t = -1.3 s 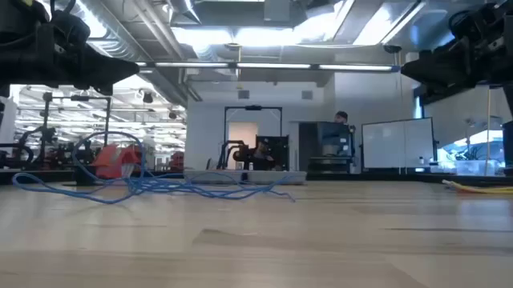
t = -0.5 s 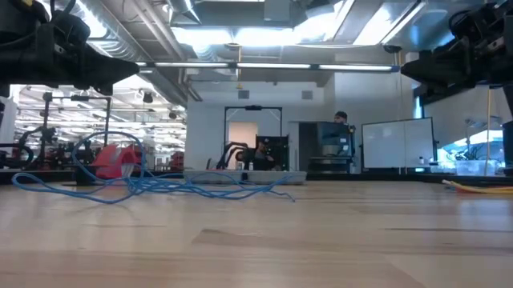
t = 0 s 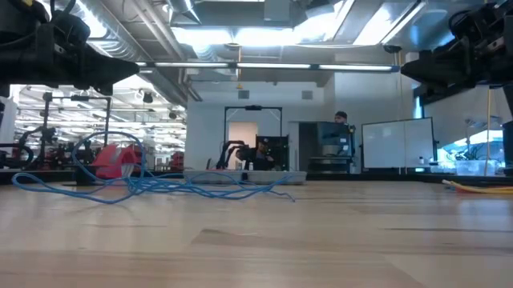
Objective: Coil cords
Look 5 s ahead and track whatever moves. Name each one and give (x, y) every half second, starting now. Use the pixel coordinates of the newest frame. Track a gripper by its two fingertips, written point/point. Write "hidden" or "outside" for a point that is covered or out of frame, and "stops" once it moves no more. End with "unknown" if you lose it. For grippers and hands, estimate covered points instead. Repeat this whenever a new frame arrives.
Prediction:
robot's left gripper: (139, 72)/(138, 71) (139, 72)/(138, 71) (139, 72)/(138, 71) (139, 72)/(138, 71) (139, 72)/(138, 71) (139, 72)/(138, 71) (139, 72)/(138, 71) (139, 59)/(138, 58) (146, 59)/(146, 59) (171, 65)/(171, 65) (122, 114)/(122, 114)
robot's right gripper: (403, 71)/(401, 74) (403, 71)/(401, 74) (403, 71)/(401, 74) (403, 71)/(401, 74) (403, 71)/(401, 74) (403, 71)/(401, 74) (403, 71)/(400, 73) (403, 64)/(400, 67) (403, 45)/(401, 49) stops

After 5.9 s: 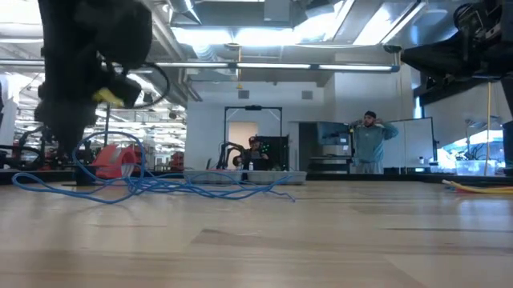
black spool: (85, 168) (85, 168) (85, 168) (84, 168) (83, 167) (142, 116) (214, 56) (258, 20) (260, 17) (262, 15) (264, 13)
blue cord: (152, 181) (152, 181) (152, 181) (152, 181) (152, 181) (155, 179) (165, 177) (179, 175) stops
robot's left gripper: (75, 148)/(72, 156) (78, 153)/(76, 164) (92, 154)/(90, 165) (72, 164)/(70, 175) (81, 164)/(81, 165) (108, 122)/(108, 123) (207, 40)/(207, 40) (247, 32)/(247, 32) (249, 23)/(249, 23) stops
robot's right gripper: (403, 53)/(400, 56) (403, 53)/(400, 56) (403, 53)/(400, 56) (401, 62)/(399, 65) (401, 62)/(398, 65) (401, 34)/(399, 37) (370, 20)/(368, 23) (316, 61)/(316, 64) (274, 69)/(278, 70) (264, 83)/(269, 84) (265, 85)/(266, 85)

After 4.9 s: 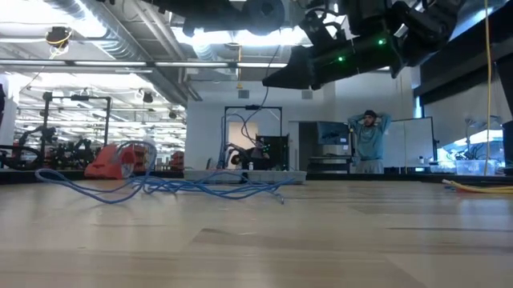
black spool: (264, 14) (264, 12) (265, 10) (265, 9) (265, 9) (265, 9) hidden hidden hidden (245, 0) (245, 0)
robot's left gripper: (250, 24)/(250, 24) (253, 18)/(253, 17) (252, 20)/(252, 20) (252, 17)/(252, 17) (252, 16)/(252, 16) (252, 16)/(253, 15) outside outside outside outside outside
robot's right gripper: (264, 84)/(266, 84) (266, 75)/(266, 75) (279, 99)/(283, 94) (256, 120)/(259, 117) (225, 118)/(229, 122) (221, 120)/(224, 122) (244, 158)/(245, 158) (254, 167)/(255, 166) (315, 90)/(311, 94) (279, 76)/(282, 78) (257, 78)/(263, 82)

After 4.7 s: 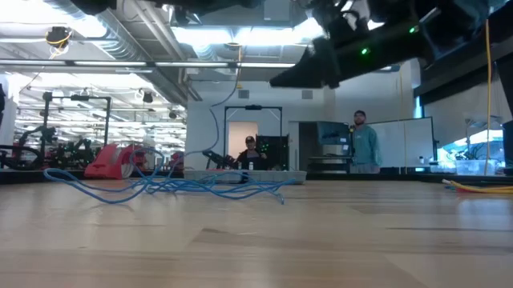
black spool: (245, 0) (245, 0) (245, 0) (244, 0) (250, 1) (250, 6) (244, 4) (238, 9) (245, 25) (249, 31) (249, 32)
robot's left gripper: outside outside outside outside (238, 2)/(238, 2) (237, 23)/(237, 23) (245, 4)/(245, 4) (240, 26)/(240, 26) (239, 40)/(239, 40) stops
robot's right gripper: (271, 89)/(276, 88) (243, 69)/(251, 73) (239, 76)/(244, 77) (226, 78)/(230, 79) (226, 85)/(227, 85) (232, 48)/(232, 48) (226, 61)/(226, 61) (210, 39)/(210, 39) (238, 2)/(238, 3) (247, 3)/(247, 3) outside

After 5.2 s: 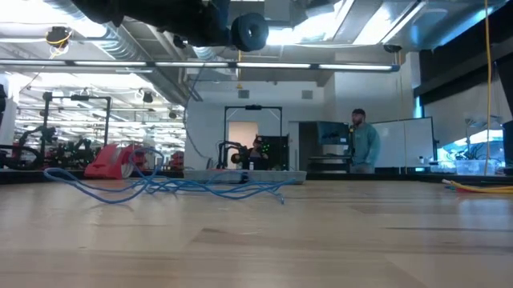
black spool: (249, 32) (250, 27) (253, 14) (258, 6) (259, 4) (258, 3) (258, 5) (258, 7) (259, 9) (262, 5) (265, 1)
blue cord: (177, 174) (177, 177) (179, 177) (183, 176) (186, 176) stops
robot's left gripper: (239, 41)/(239, 41) (240, 38)/(240, 38) (241, 12)/(241, 12) (244, 4)/(244, 3) (244, 3)/(244, 3) outside (244, 4)/(244, 4) (243, 3)/(243, 2) (245, 12)/(245, 12) (246, 8)/(246, 8) outside
robot's right gripper: outside (288, 2)/(288, 2) (310, 49)/(310, 49) (259, 63)/(259, 63) (294, 59)/(293, 57) (292, 79)/(295, 78) (260, 81)/(266, 83) (264, 88)/(264, 88) (260, 90)/(261, 90) (323, 70)/(321, 73) outside

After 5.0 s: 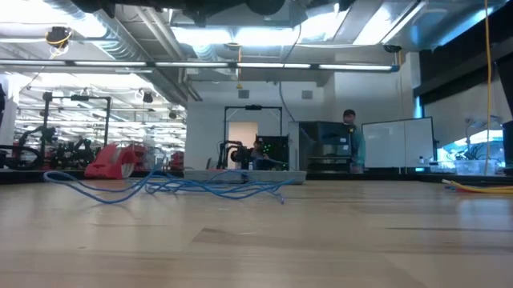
black spool: (265, 1) (265, 2) (266, 1) (298, 0) (317, 8) (306, 22) (307, 18) (307, 17) (304, 12) (301, 46) (289, 61)
robot's left gripper: outside outside outside (243, 25)/(245, 22) (265, 43)/(269, 42) (309, 69)/(315, 70) (310, 71)/(316, 72) (316, 71)/(318, 71) (276, 80)/(276, 80) (263, 25)/(263, 25) (307, 33)/(307, 33)
robot's right gripper: outside outside outside outside (324, 5)/(324, 5) (314, 17)/(314, 17) (316, 12)/(316, 12) (315, 12)/(316, 12) (313, 3)/(313, 4) (306, 42)/(306, 42) (297, 52)/(297, 52)

